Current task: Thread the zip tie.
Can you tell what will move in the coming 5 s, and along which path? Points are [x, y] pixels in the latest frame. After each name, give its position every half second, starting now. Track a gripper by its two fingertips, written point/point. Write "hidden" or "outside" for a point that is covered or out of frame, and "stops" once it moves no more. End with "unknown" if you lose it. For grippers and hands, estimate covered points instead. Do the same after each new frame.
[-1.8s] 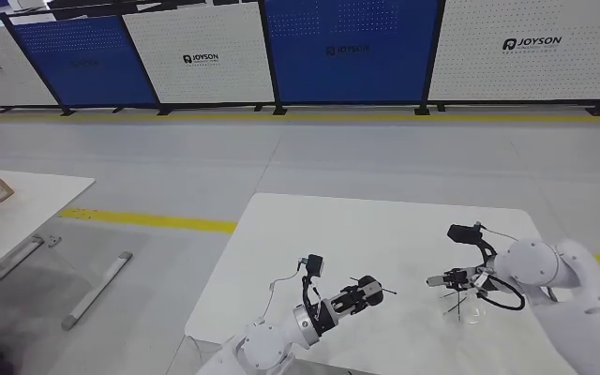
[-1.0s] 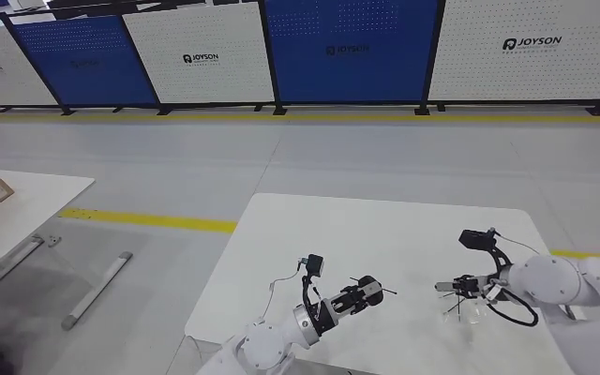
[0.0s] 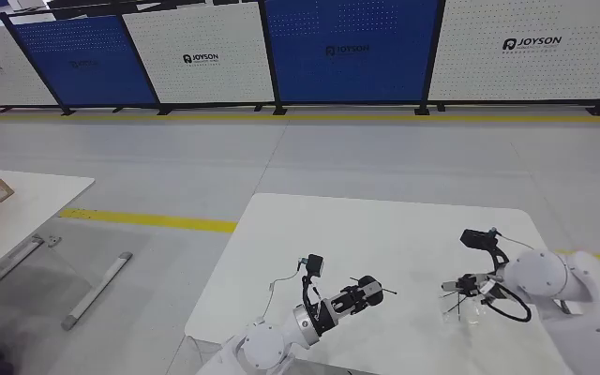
black zip tie: [373, 285] [373, 285] [373, 285] [373, 285] [373, 285] [373, 285] [373, 285] [373, 285] [373, 285] [376, 287] [388, 299]
black zip tie: [459, 304] [459, 304] [459, 304] [459, 304] [459, 304] [462, 299] [465, 294] [470, 288] [484, 277] [494, 267] [493, 266]
robot's left gripper: [382, 283]/[383, 283] [382, 283]/[383, 283] [382, 283]/[383, 283] [382, 283]/[383, 283] [382, 283]/[383, 283] [382, 283]/[383, 283] [382, 283]/[383, 283] [383, 283]/[383, 283] [382, 283]/[383, 283] [382, 283]/[383, 283] [393, 293]/[394, 293]
robot's right gripper: [440, 286]/[483, 294] [445, 291]/[471, 297] [444, 293]/[467, 299] [444, 299]/[463, 303] [447, 298]/[461, 301] [450, 298]/[456, 300] [454, 298]/[454, 298] [465, 287]/[465, 287] [465, 287]/[466, 287] [491, 265]/[492, 265] [491, 265]/[491, 265]

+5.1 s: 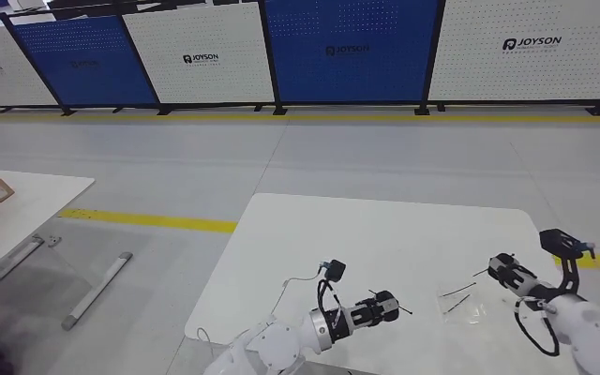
black zip tie: [390, 301] [397, 303] [395, 295] [395, 293] [396, 292] [391, 286] stops
black zip tie: [493, 265] [485, 267] [469, 266] [463, 267] [445, 270] [441, 270] [433, 271] [432, 277] [431, 280] stops
robot's left gripper: [401, 301]/[401, 301] [409, 303]/[409, 303] [407, 301]/[408, 301] [405, 292]/[406, 292] [405, 292]/[406, 292] [399, 282]/[399, 282] stops
robot's right gripper: [490, 259]/[491, 260] [480, 261]/[481, 261] [470, 259]/[470, 260] [459, 260]/[459, 261] [444, 262]/[445, 262] [438, 264]/[438, 264] [430, 264]/[430, 264] [430, 265]/[430, 265] [429, 272]/[430, 272] [426, 274]/[427, 274] [425, 274]/[425, 274]

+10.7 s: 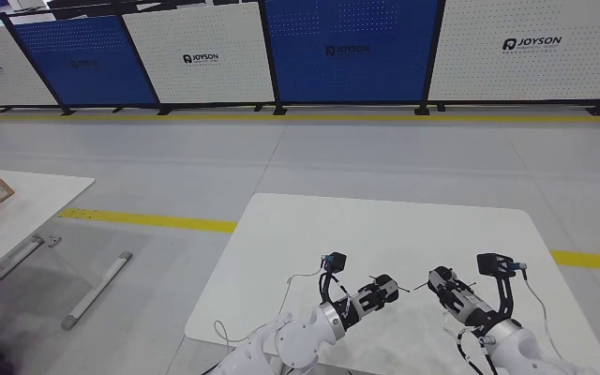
black zip tie: [433, 279] [450, 283] [451, 293] [445, 299] [439, 301] [435, 300] [430, 297] stops
robot's right gripper: [429, 272]/[430, 272] [451, 282]/[451, 282] [450, 283]/[450, 283] [443, 292]/[443, 292] [440, 293]/[440, 293] [434, 294]/[434, 294] [427, 289]/[427, 289] stops

